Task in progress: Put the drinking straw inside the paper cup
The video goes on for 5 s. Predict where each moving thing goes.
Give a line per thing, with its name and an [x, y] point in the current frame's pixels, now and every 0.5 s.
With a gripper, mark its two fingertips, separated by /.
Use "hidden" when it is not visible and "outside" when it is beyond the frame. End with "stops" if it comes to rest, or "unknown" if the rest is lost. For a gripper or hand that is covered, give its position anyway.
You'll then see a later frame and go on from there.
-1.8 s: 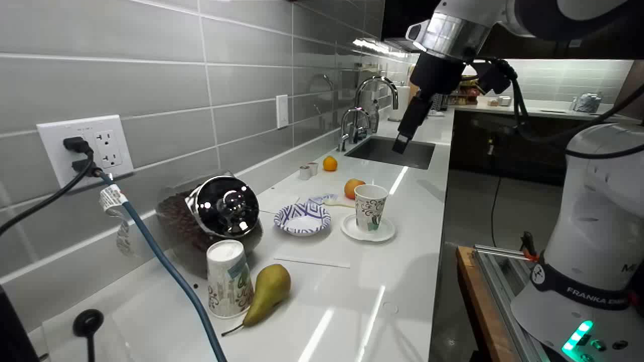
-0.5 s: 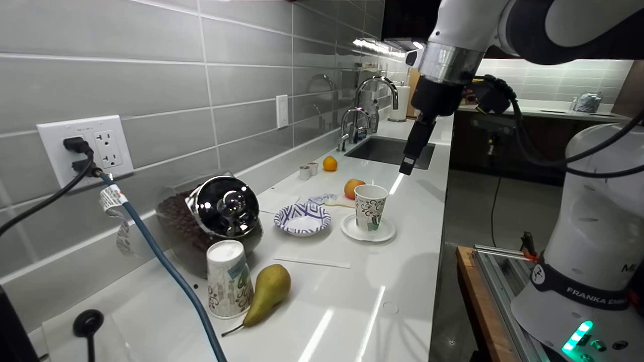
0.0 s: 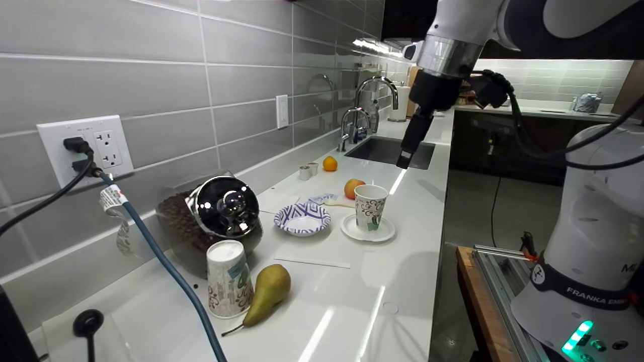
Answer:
gripper: [409, 151]/[401, 165] [383, 150]/[379, 161] [358, 163]/[353, 174] [342, 190]/[334, 203] [338, 220]/[329, 238] [335, 222]/[325, 239] [322, 238]/[312, 257] [312, 250]/[304, 267] [307, 255]/[301, 269] [306, 257]/[303, 265] [303, 260]/[303, 261]

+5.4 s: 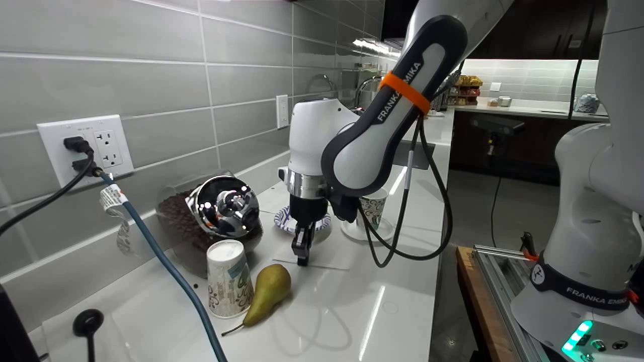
white drinking straw: [311, 264] [315, 269] [319, 273] [322, 277] [322, 277] [322, 277] [322, 275] [322, 274] [326, 265] [335, 239] [344, 213]
gripper: [303, 262]/[302, 263] [315, 263]/[314, 265] [328, 230]/[327, 232] [331, 233]/[327, 238] [327, 239]/[313, 255] [315, 257]/[304, 272] [308, 267]/[301, 276] [306, 268]/[305, 270] [305, 272]/[303, 274] [312, 261]/[310, 263] [327, 219]/[326, 221]

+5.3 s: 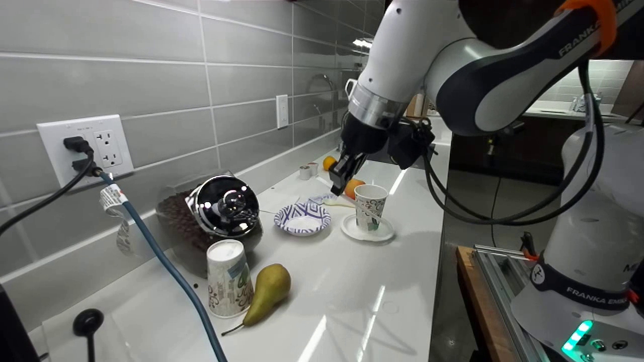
white drinking straw: [349, 199] [356, 176] [362, 157] [363, 161] [363, 166] [363, 172] [363, 181] [363, 191] [364, 196] stops
gripper: [336, 192]/[334, 194] [346, 148]/[344, 149] [353, 143]/[351, 144] [365, 136]/[363, 136] [359, 139]/[356, 139] [354, 156]/[352, 156] [354, 169]/[352, 170] [357, 175]/[349, 178] [360, 166]/[338, 171] [365, 169]/[338, 176] [415, 151]/[387, 161]

